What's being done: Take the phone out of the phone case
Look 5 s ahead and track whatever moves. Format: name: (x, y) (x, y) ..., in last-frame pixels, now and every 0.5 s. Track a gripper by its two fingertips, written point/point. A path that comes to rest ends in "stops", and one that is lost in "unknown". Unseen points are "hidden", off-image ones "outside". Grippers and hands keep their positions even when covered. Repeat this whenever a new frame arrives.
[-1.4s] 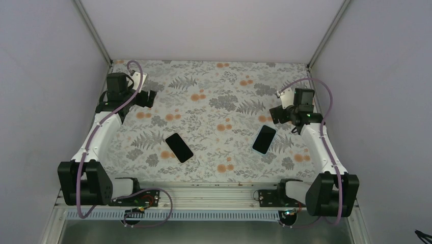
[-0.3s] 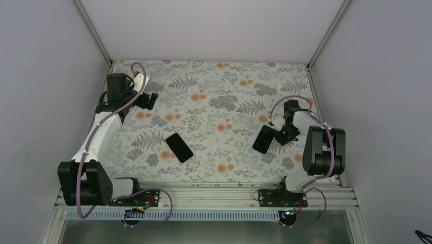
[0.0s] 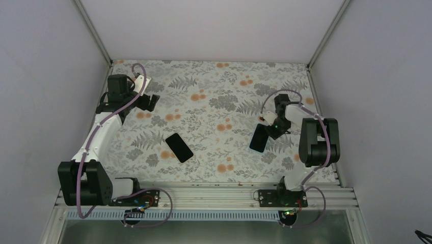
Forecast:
black phone with magenta edge: (259, 138) (250, 131) (241, 123) (237, 121) (236, 121) (235, 119) (236, 122) stops
light blue phone case: (259, 138) (250, 131) (241, 123) (237, 121) (236, 121) (235, 120) (236, 122) stops
robot's left gripper: (140, 87)/(159, 97) (141, 87)/(159, 98) (142, 89)/(160, 100) (144, 91)/(162, 102) (147, 92)/(163, 104) (147, 92)/(163, 104) (147, 94)/(163, 106) stops
robot's right gripper: (272, 136)/(272, 136) (255, 128)/(255, 127) (257, 118)/(258, 117) (255, 117)/(255, 117) (254, 120)/(254, 120) (238, 103)/(238, 103) (233, 105)/(233, 105) (233, 113)/(248, 103) (230, 123)/(246, 115) (229, 127)/(244, 120) (230, 128)/(243, 118)

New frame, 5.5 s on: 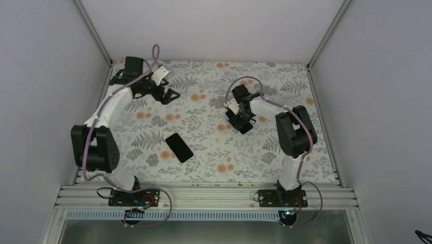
black phone with magenta edge: (239, 122) (226, 113) (215, 105) (212, 105) (209, 105) (213, 105) (216, 110) (217, 116) (221, 117) (221, 128) (221, 133)
light blue phone case: (239, 122) (226, 113) (215, 105) (212, 105) (209, 105) (214, 104) (216, 109) (218, 115) (221, 116) (221, 127) (222, 133)
robot's left gripper: (168, 84)/(179, 96) (194, 95)/(201, 98) (201, 96)/(207, 97) (204, 99)/(206, 99) (205, 98)/(205, 98) (207, 100)/(207, 102) (208, 106)/(208, 109) (211, 112)/(211, 114) (214, 114)/(214, 116) (218, 118)/(217, 121) (217, 131)/(216, 133)
robot's right gripper: (235, 126)/(245, 116) (224, 119)/(234, 106) (210, 111)/(220, 98) (208, 111)/(218, 98) (209, 113)/(221, 95) (234, 123)/(239, 103) (231, 128)/(233, 110) (229, 125)/(231, 109) (234, 125)/(233, 109) (239, 129)/(238, 114) (243, 119)/(242, 104)

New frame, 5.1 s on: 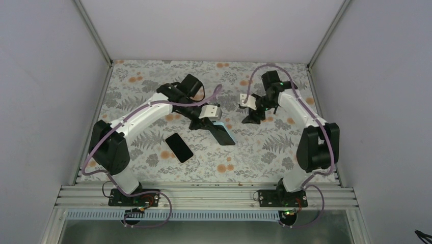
black phone with magenta edge: (221, 134) (221, 123) (220, 121) (219, 119) (220, 116) (221, 112) (223, 104) (228, 87) (230, 74) (231, 71) (231, 69)
light blue phone case: (222, 133) (221, 123) (221, 121) (220, 118) (221, 115) (222, 111) (223, 104) (229, 87) (231, 74) (231, 71) (231, 69)
robot's left gripper: (217, 128)/(217, 130) (214, 117)/(214, 120) (213, 116)/(213, 119) (212, 115)/(211, 117) (213, 111)/(212, 114) (213, 111)/(213, 113) (214, 92)/(216, 104) (214, 80)/(221, 98) (226, 82)/(235, 99) (231, 79)/(242, 93) (230, 76)/(241, 89)
robot's right gripper: (243, 122)/(242, 108) (238, 132)/(238, 122) (237, 129)/(237, 121) (237, 123)/(238, 115) (231, 120)/(233, 111) (224, 117)/(224, 109) (224, 110)/(224, 109) (233, 93)/(234, 92) (238, 77)/(239, 77) stops

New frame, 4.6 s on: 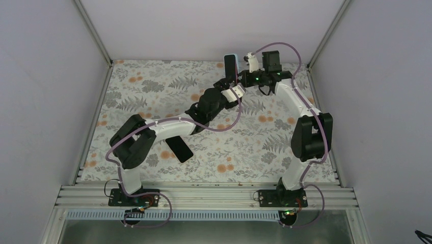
black phone with magenta edge: (231, 70) (230, 69) (230, 67) (228, 65) (225, 62) (223, 60) (220, 61) (215, 65) (187, 75) (157, 108) (140, 125)
light blue phone case: (232, 70) (231, 69) (230, 67) (229, 65) (227, 62) (226, 60) (228, 63) (231, 67) (243, 82) (238, 103) (234, 118)
robot's left gripper: (231, 77)/(242, 91) (229, 77)/(240, 89) (226, 75)/(237, 87) (222, 72)/(234, 83) (217, 65)/(228, 76) (220, 69)/(226, 75) (220, 70)/(223, 73) (210, 70)/(212, 72) (192, 76)/(193, 77) (147, 114)/(147, 115) (152, 124)/(153, 132)
robot's right gripper: (235, 78)/(236, 78) (235, 77)/(236, 76) (234, 75)/(235, 75) (232, 73)/(233, 73) (227, 71)/(228, 71) (225, 71)/(226, 71) (225, 70)/(225, 70) (233, 73)/(234, 73) (249, 89)/(250, 88) (241, 126)/(241, 125) (240, 121)/(241, 121)

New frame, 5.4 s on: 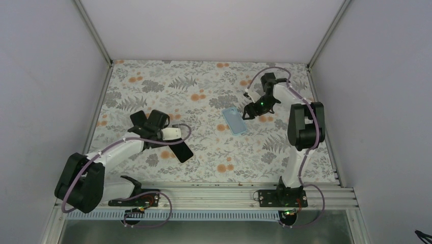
black phone in cream case: (179, 148) (179, 148) (179, 148) (178, 148) (180, 148) (184, 151) (187, 154) (187, 154) (187, 154) (187, 154) (190, 148)
robot's left gripper: (160, 126)/(162, 139) (170, 123)/(170, 124) (168, 134)/(168, 134) (171, 134)/(171, 134) (171, 134)/(171, 135) (168, 141)/(170, 144) (139, 105)/(153, 117) (127, 99)/(143, 109) (126, 99)/(143, 108) (126, 102)/(143, 111) (143, 102)/(156, 109)
robot's right gripper: (243, 119)/(252, 115) (210, 146)/(210, 145) (194, 158)/(194, 157) (192, 158)/(192, 157) (193, 156)/(193, 155) (198, 138)/(198, 132) (189, 159)/(190, 139) (183, 162)/(189, 143) (185, 164)/(191, 145) (186, 163)/(193, 144) (190, 156)/(195, 141)

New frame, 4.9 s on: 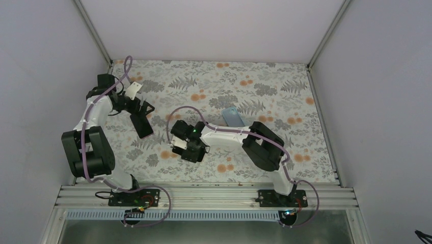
black phone in cream case: (188, 152) (195, 128) (185, 116) (182, 114) (183, 112) (194, 110) (198, 120) (200, 120) (204, 119) (206, 119) (208, 136)
robot's left gripper: (140, 101)/(154, 109) (163, 110)/(170, 113) (171, 107)/(177, 108) (178, 107)/(179, 107) (178, 108)/(179, 109) (188, 106)/(188, 108) (190, 115)/(190, 117) (193, 117)/(192, 119) (197, 116)/(196, 118) (199, 117)/(198, 119) (201, 129)/(200, 131)
robot's right gripper: (189, 158)/(193, 143) (193, 130)/(200, 115) (185, 120)/(192, 105) (184, 119)/(191, 104) (186, 120)/(194, 100) (212, 130)/(215, 110) (215, 129)/(217, 112) (217, 128)/(219, 112) (221, 126)/(222, 110) (222, 126)/(223, 110) (225, 109)/(228, 90)

